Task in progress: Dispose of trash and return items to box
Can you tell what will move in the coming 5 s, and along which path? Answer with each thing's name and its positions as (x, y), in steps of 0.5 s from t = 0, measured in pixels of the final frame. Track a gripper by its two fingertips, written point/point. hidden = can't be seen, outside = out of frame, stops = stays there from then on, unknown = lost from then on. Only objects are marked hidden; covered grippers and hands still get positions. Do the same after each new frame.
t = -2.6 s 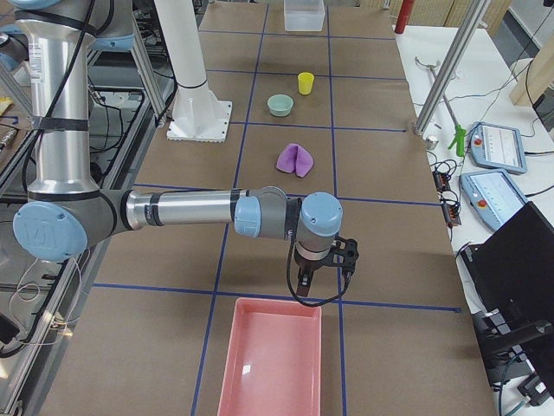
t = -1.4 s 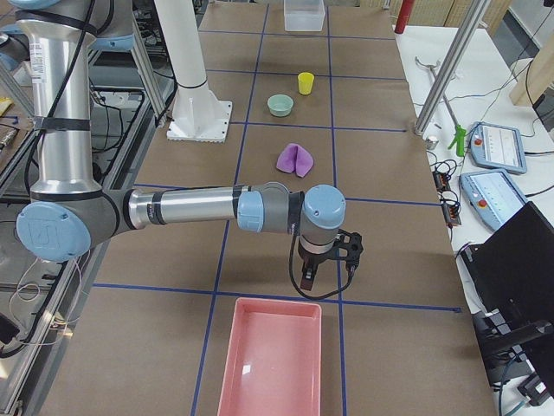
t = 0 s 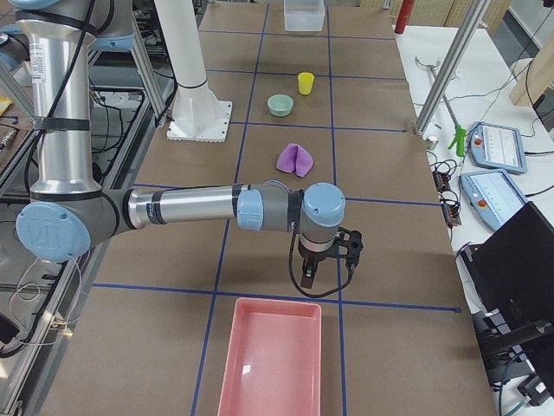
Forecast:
robot's left gripper: outside outside outside outside outside outside (325, 10)/(325, 17) (311, 39)/(313, 46) (305, 56)/(308, 64) (306, 66)/(308, 74) (305, 73)/(307, 79)
robot's right gripper: (313, 251)/(307, 282) (313, 251)/(307, 281) (313, 251)/(308, 281) (313, 251)/(307, 281) (314, 246)/(309, 276) (320, 229)/(318, 258) (320, 230)/(319, 259) (321, 230)/(320, 259) (320, 227)/(320, 256) stops

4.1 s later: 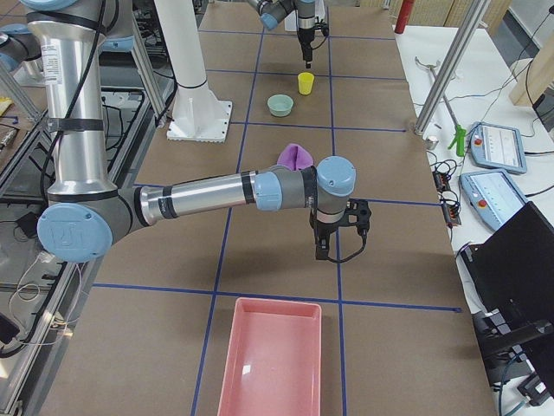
yellow cup: (306, 83) (306, 83) (306, 83) (306, 78) (309, 56) (326, 27) (321, 17) (317, 7) (310, 1) (302, 3) (300, 5)
robot's left gripper: (305, 59)/(308, 67) (305, 67)/(308, 74) (305, 74)/(307, 80) (304, 74)/(304, 75) (307, 50)/(307, 50) (326, 18)/(326, 19) outside outside outside outside (299, 2)/(299, 2)
robot's right gripper: (320, 227)/(320, 255) (320, 225)/(320, 253) (320, 223)/(320, 251) (320, 222)/(320, 250) (320, 218)/(321, 245) (323, 193)/(322, 218) (321, 146)/(320, 167) (314, 133)/(314, 152) (310, 135)/(310, 154) stops

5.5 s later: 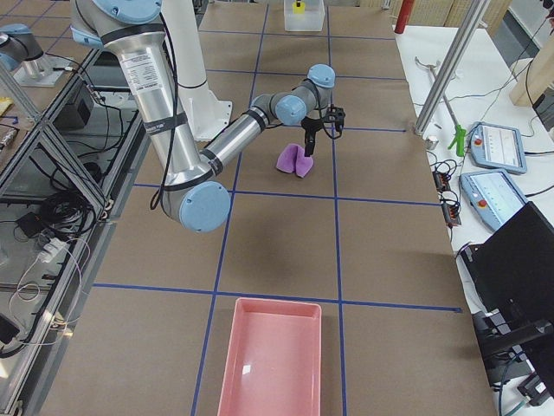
purple cloth: (295, 160) (295, 160) (295, 160) (295, 160) (295, 160) (295, 160) (295, 158) (304, 162) (317, 168) (331, 175) (331, 185)
robot's left gripper: (298, 4)/(298, 4) (301, 2)/(301, 5) outside/(311, 1) outside outside outside outside (319, 7)/(323, 12) (310, 40)/(316, 47) (290, 68)/(295, 76) (277, 86)/(281, 95)
robot's right gripper: (307, 139)/(307, 157) (306, 139)/(307, 157) (305, 141)/(305, 159) (302, 144)/(303, 161) (303, 147)/(304, 164) (301, 148)/(301, 166) (294, 145)/(293, 161) (304, 146)/(304, 148) (324, 148)/(324, 149) (333, 164)/(333, 165) (333, 183)/(333, 184)

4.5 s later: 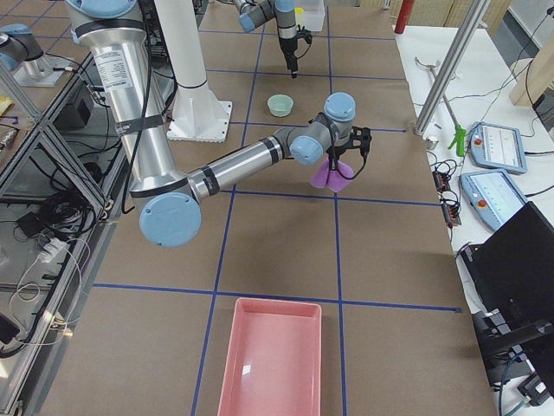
pale green bowl: (280, 105) (280, 105) (280, 105) (282, 100) (291, 82) (311, 52) (329, 18) (335, 1) hidden hidden hidden
purple cloth: (332, 175) (331, 185) (330, 196) (328, 208) (319, 225) (310, 260) (293, 312) (280, 355) (280, 377) stops
robot's left gripper: (290, 69)/(294, 77) (277, 87)/(281, 95) (277, 95)/(279, 102) (277, 98)/(277, 98) (283, 81)/(283, 81) (310, 48)/(310, 48) (329, 11)/(329, 11) outside outside outside outside
robot's right gripper: (333, 165)/(333, 166) (333, 184)/(333, 185) (333, 190)/(333, 191) (330, 194)/(330, 195) (321, 210)/(321, 211) (315, 246)/(315, 247) (297, 302)/(297, 304) (279, 350)/(279, 352) (284, 340)/(287, 363) (304, 288)/(310, 323) (310, 249)/(315, 281)

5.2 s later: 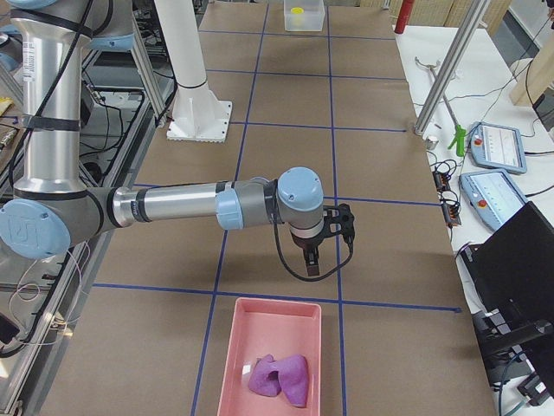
robot's right gripper: (310, 238)/(314, 269) (309, 221)/(312, 251) (309, 220)/(312, 250) (308, 221)/(312, 250) (309, 220)/(312, 250) (305, 228)/(308, 257) (298, 238)/(298, 268) (294, 243)/(293, 274) (289, 246)/(286, 277) (283, 249)/(278, 280) (282, 251)/(277, 281)

